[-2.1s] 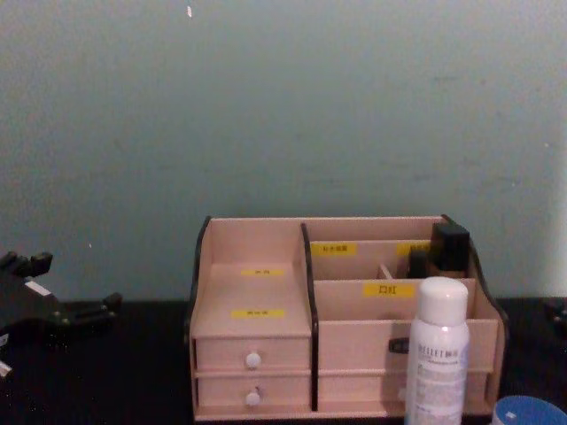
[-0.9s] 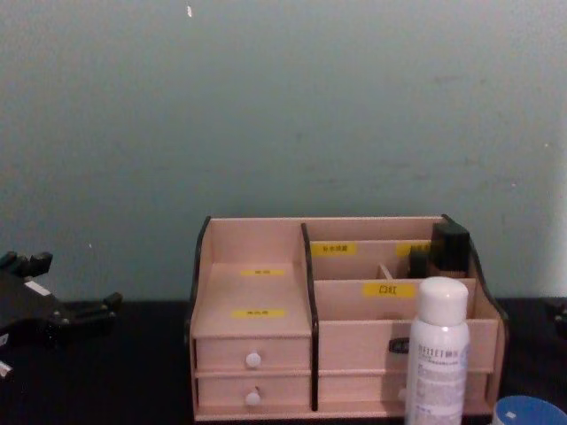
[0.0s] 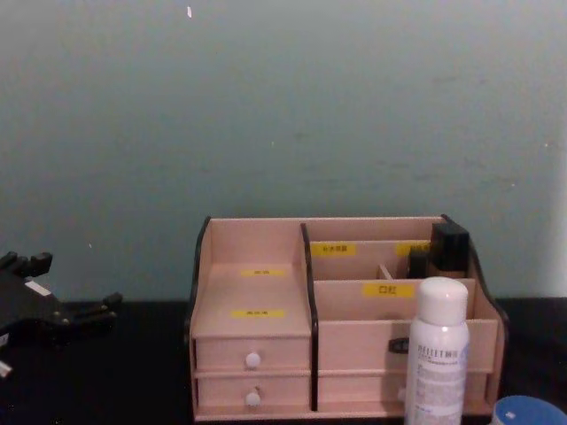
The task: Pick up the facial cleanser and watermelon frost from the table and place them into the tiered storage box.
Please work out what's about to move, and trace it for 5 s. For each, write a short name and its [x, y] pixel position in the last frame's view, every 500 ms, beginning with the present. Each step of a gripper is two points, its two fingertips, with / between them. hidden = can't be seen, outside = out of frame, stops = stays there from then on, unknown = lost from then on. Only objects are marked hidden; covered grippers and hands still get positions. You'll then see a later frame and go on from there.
robot's right gripper: outside [557, 329]/outside [506, 373]/[560, 323] [460, 388]/[511, 337] [437, 370]/[489, 327] [420, 372]/[471, 332] [411, 371]/[463, 333] [408, 375]/[460, 339] [409, 375]/[460, 340] [410, 373]/[458, 340] [418, 366]/[449, 345]

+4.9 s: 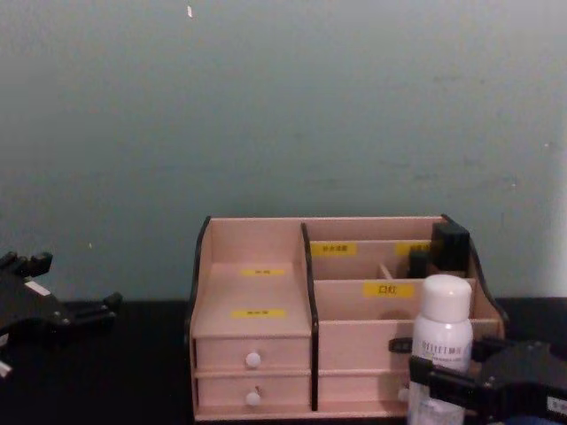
white spray bottle: [441, 357] [441, 356] [443, 338] [451, 282] [453, 228] [436, 196] [409, 200] [390, 196] [374, 192] [363, 196] [356, 206]
robot's right gripper: [418, 366]/[449, 345] [418, 366]/[449, 345] [419, 351]/[449, 331] [429, 300]/[459, 284] [431, 213]/[463, 201] [415, 193]/[447, 181] [386, 201]/[418, 188] [368, 195]/[399, 183] [354, 188]/[385, 176] [343, 194]/[374, 183] [335, 205]/[365, 194]

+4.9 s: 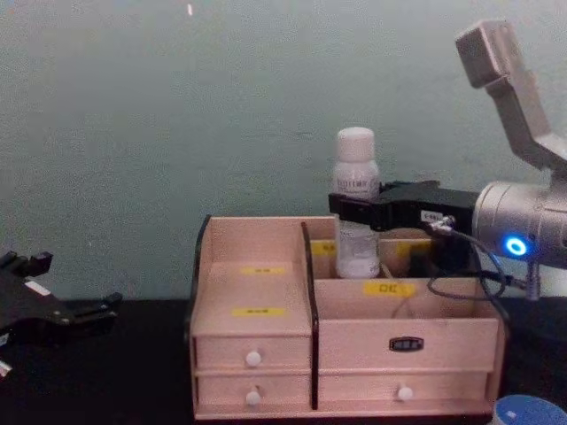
white spray bottle: [357, 204] [356, 215] [358, 231] [360, 237] [360, 246] [360, 251] stops
robot's right gripper: [337, 202]/[367, 190] [336, 214]/[367, 203] [339, 230]/[369, 218] [341, 233]/[371, 222] [339, 235]/[376, 221] [332, 237]/[383, 219] [341, 225]/[392, 207] [389, 200]/[442, 179] [464, 229]/[515, 202] [529, 310]/outside [564, 395]/outside

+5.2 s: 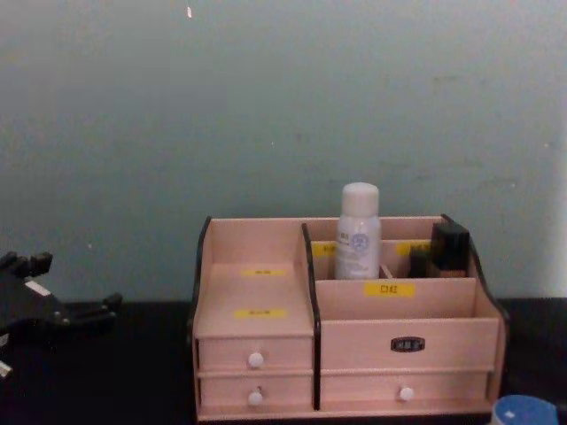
robot's right gripper: [565, 420]/outside outside outside outside/[564, 403] outside/[558, 397] outside/[554, 403] outside/[553, 406] outside/[553, 407] outside/[553, 406] outside/[547, 410] outside/[547, 411]

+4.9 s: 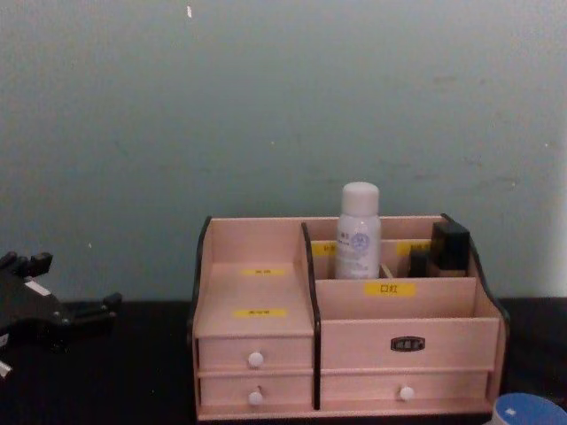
clear jar with blue lid: [527, 419] [527, 419] [509, 411] [481, 383] [436, 340] [387, 313] [349, 296] [318, 282] [297, 280] [281, 277] [273, 276]
robot's right gripper: outside/[547, 411] outside/[547, 410] [505, 412]/[530, 383] [477, 373]/[501, 344] [433, 327]/[457, 299] [380, 302]/[405, 274] [341, 285]/[368, 258] [306, 272]/[334, 247] [283, 266]/[312, 242] [270, 264]/[299, 242] [259, 263]/[289, 242]

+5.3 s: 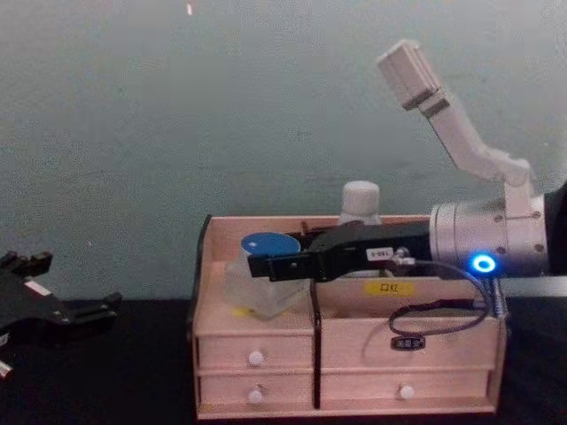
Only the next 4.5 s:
robot's right gripper: [255, 265]/[284, 244] [255, 269]/[285, 249] [255, 270]/[286, 251] [256, 270]/[286, 251] [253, 273]/[291, 249] [251, 275]/[293, 249] [262, 247]/[305, 221] [362, 248]/[400, 218] [519, 217]/outside outside

